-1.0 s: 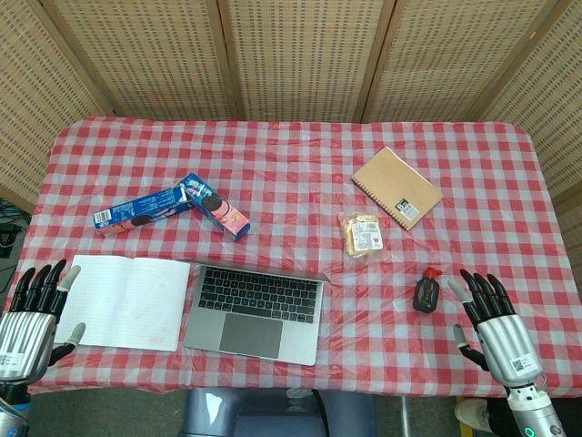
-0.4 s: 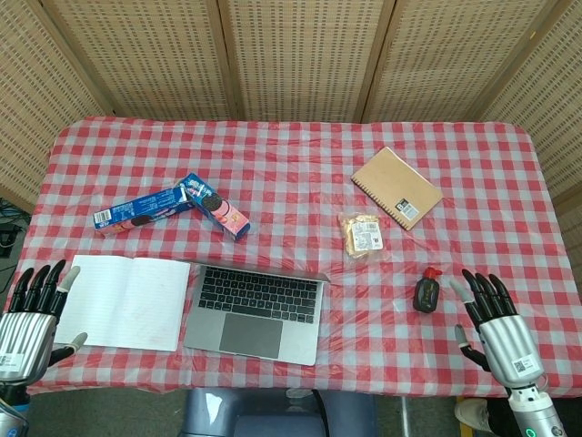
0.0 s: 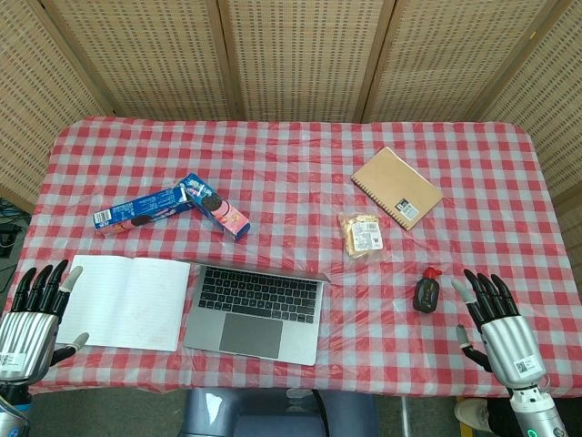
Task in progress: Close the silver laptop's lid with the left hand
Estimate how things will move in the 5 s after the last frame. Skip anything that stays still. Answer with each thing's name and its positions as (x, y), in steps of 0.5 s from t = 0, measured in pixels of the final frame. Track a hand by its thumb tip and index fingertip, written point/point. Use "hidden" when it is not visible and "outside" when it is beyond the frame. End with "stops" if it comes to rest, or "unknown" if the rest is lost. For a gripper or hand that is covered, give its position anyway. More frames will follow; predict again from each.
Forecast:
left robot hand: (86, 335)/(80, 268) (96, 334)/(92, 267) (116, 314)/(147, 265) (150, 283)/(186, 242) (175, 278)/(212, 244) (186, 290)/(224, 257) (190, 299)/(227, 266) (190, 302)/(225, 275) (190, 313)/(224, 294) (193, 325)/(224, 311) (198, 336)/(225, 325)

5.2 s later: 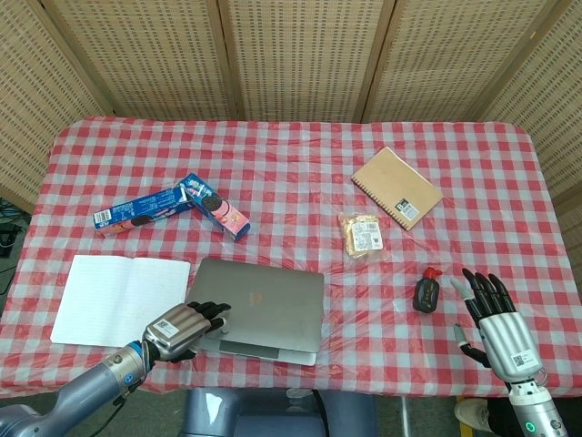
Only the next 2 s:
left robot hand: (200, 341)/(226, 330) (205, 349)/(227, 341) (206, 351)/(226, 344) (205, 351)/(227, 341) (192, 333)/(214, 300)

